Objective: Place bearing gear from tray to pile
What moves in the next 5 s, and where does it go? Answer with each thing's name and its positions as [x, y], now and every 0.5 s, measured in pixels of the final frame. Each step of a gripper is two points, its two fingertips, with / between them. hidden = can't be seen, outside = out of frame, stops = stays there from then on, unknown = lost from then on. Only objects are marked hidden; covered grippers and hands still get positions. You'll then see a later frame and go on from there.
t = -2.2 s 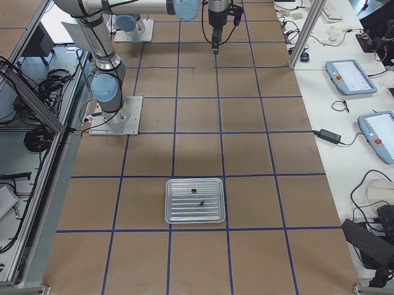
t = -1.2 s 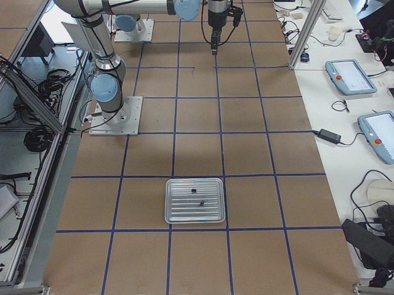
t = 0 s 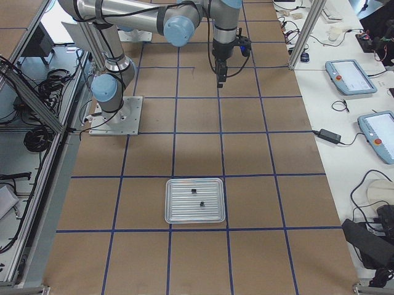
small black bearing gear: [202, 203] [202, 203] [202, 203] hidden hidden hidden hidden hidden hidden [204, 128] [203, 96]
robot's right gripper: [217, 75]/[220, 88] [213, 124]/[218, 141] [210, 171]/[216, 191] [206, 192]/[211, 212] [203, 195]/[209, 214] [200, 195]/[205, 213] [200, 200]/[203, 209] [201, 203]/[202, 208] [202, 189]/[203, 194] [204, 135]/[204, 139] [203, 81]/[202, 85]

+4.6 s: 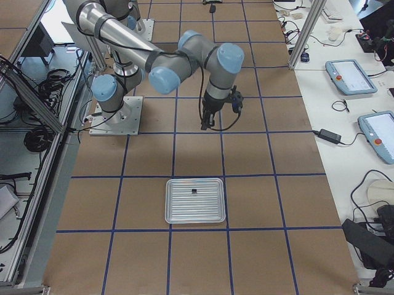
small black bearing gear: [204, 128] [202, 92] [201, 57] [203, 60] [204, 63] [210, 67] [214, 70] [214, 70] hidden hidden hidden
robot's left gripper: outside outside outside outside outside outside outside [214, 9]/[218, 17] [218, 38]/[223, 46] [217, 58]/[226, 65] [217, 67]/[225, 75]
robot's right gripper: [204, 127]/[204, 132] [203, 77]/[202, 81] [203, 54]/[202, 57] [204, 51]/[202, 53] [204, 53]/[202, 55] [210, 46]/[206, 54] [211, 50]/[207, 63] [208, 76]/[208, 91] [206, 126]/[211, 142] [198, 170]/[205, 187] [194, 183]/[200, 199]

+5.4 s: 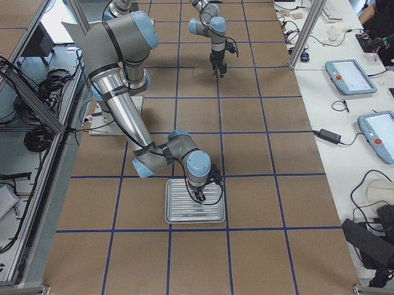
small black bearing gear: hidden hidden [201, 175] [201, 149] [202, 97] [204, 70] [206, 62] [207, 62] [206, 65] [206, 68] [206, 68]
robot's left gripper: [215, 69]/[222, 76] [212, 68]/[218, 74] [214, 70]/[217, 72] [218, 56]/[220, 59] [223, 25]/[224, 27] [215, 4]/[215, 6] [204, 3]/[203, 5] [201, 6]/[201, 8] [206, 3]/[206, 6] [215, 5]/[216, 9] [220, 22]/[223, 27]
robot's right gripper: [194, 185]/[199, 199] [195, 190]/[196, 193] [195, 186]/[196, 189] [197, 142]/[197, 145] [200, 92]/[200, 94] [206, 60]/[205, 62] [208, 58]/[208, 59] [210, 55]/[208, 60] [218, 46]/[214, 57] [217, 46]/[217, 58] [214, 35]/[214, 48]

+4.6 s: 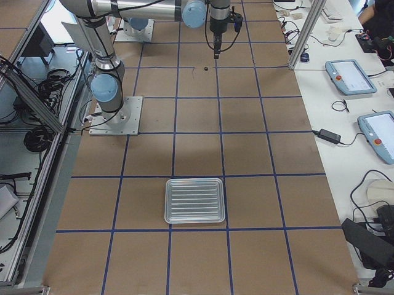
small black bearing gear: [206, 68] [206, 68] [206, 68] [206, 68] [206, 68] [206, 67] [209, 63] [211, 60] hidden hidden hidden
robot's left gripper: [216, 7]/[217, 10] [221, 24]/[223, 29] [214, 42]/[218, 49] [206, 53]/[210, 62] [206, 60]/[209, 68] [206, 64]/[209, 71] [206, 67]/[208, 70] [210, 60]/[211, 63] [218, 30]/[219, 33] [215, 5]/[215, 7] outside
robot's right gripper: [217, 45]/[216, 57] [214, 35]/[214, 47] [214, 37]/[214, 49] [214, 37]/[214, 49] stops

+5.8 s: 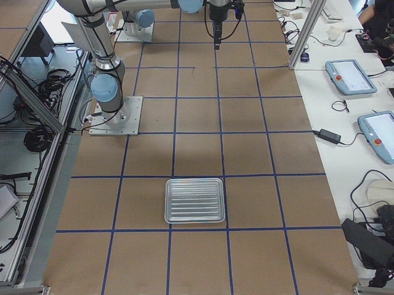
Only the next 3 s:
robot's left gripper: [204, 4]/[204, 6] [201, 6]/[201, 8] [200, 5]/[201, 9] outside outside outside outside

